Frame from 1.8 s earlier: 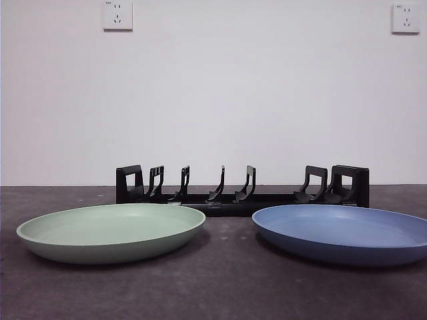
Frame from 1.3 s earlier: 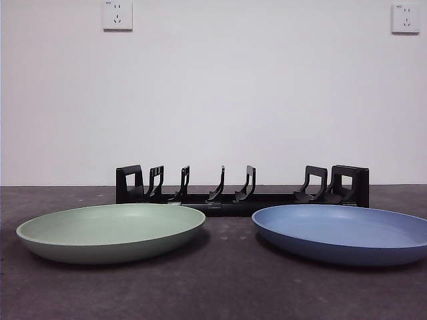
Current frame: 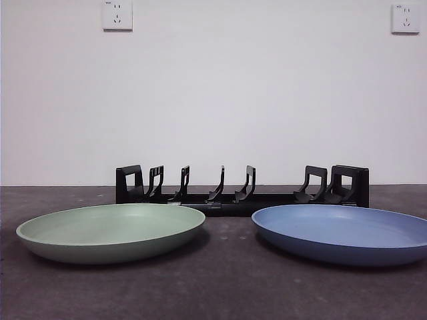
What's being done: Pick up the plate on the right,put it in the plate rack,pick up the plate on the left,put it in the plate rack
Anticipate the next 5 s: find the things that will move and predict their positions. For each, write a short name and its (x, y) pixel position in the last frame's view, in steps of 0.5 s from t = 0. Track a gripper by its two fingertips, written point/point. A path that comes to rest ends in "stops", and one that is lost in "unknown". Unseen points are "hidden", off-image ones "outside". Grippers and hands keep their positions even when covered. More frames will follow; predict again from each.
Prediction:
blue plate: (347, 234) (347, 234) (347, 234) (347, 234) (348, 234) (348, 234) (347, 230) (328, 159) (292, 50) (264, 25) (257, 26)
left gripper: outside outside outside outside (129, 10)/(160, 0) (131, 7)/(163, 0) (134, 5)/(165, 0) (143, 12)/(173, 0) (167, 29)/(193, 0) (192, 42)/(212, 0) (194, 42)/(201, 21)
right gripper: outside outside (404, 142)/(426, 150) (402, 212)/(426, 217) (414, 223)/(426, 226) (418, 224)/(426, 228) (415, 218)/(425, 222) (398, 148)/(407, 153) (360, 47)/(369, 52) (332, 28)/(341, 35) (324, 24)/(334, 33)

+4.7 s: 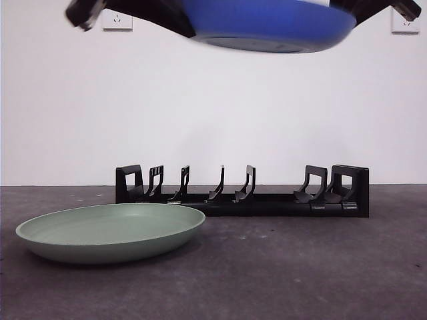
blue plate: (263, 23) (254, 28) (236, 24) (180, 19) (183, 109) (174, 147) (176, 150) stops
left gripper: (193, 35)/(204, 3) (194, 46)/(200, 32) (208, 39)/(209, 27) outside (193, 95)/(190, 87) (185, 130)/(183, 122) (180, 131)/(191, 126) (177, 132)/(195, 128) outside (33, 1)/(73, 0) (33, 3)/(73, 0)
right gripper: (330, 27)/(339, 35) (320, 23)/(331, 33) outside outside outside (312, 0)/(342, 4) (314, 0)/(344, 5) (312, 0)/(342, 6) (268, 0)/(305, 32) (182, 141)/(233, 161) (173, 197)/(225, 204)

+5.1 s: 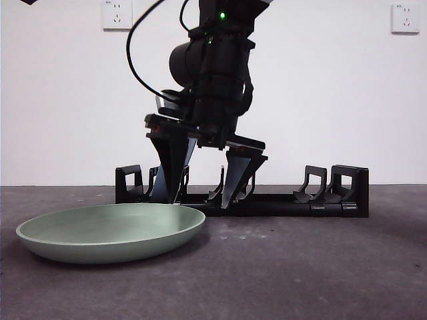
green plate: (111, 233) (111, 233) (110, 233) (134, 170) (186, 82) (203, 59) (211, 29) (216, 33) (219, 37) (226, 49) (249, 2)
left gripper: (33, 3)/(73, 0) (35, 6)/(76, 0) (37, 7)/(78, 0) (57, 14)/(88, 0) (115, 46)/(149, 0) (133, 82)/(174, 26) (153, 86)/(181, 30) (164, 72)/(177, 41) (171, 66)/(177, 46) (179, 72)/(183, 53) outside
right gripper: (172, 203)/(223, 209) (182, 221)/(220, 225) (190, 222)/(208, 223) (213, 154)/(220, 152) (261, 68)/(269, 67) (277, 47)/(285, 46) (283, 27)/(293, 29) (285, 34)/(295, 41) (284, 32)/(296, 42) (280, 2)/(305, 16) outside

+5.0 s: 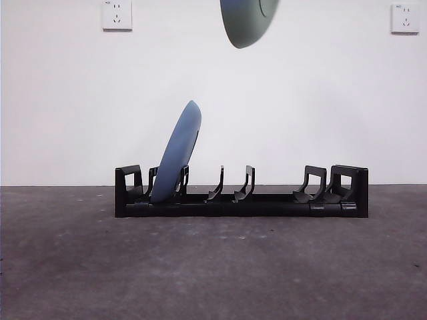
green plate: (250, 0) (250, 44) (258, 69) (254, 107) (244, 128) (239, 145) (240, 151) stops
left gripper: outside (262, 26)/(255, 18) (273, 58)/(267, 51) (271, 98)/(265, 92) (261, 120)/(255, 113) (254, 138)/(251, 132) (245, 145)/(256, 143) (233, 84)/(254, 82) outside outside outside

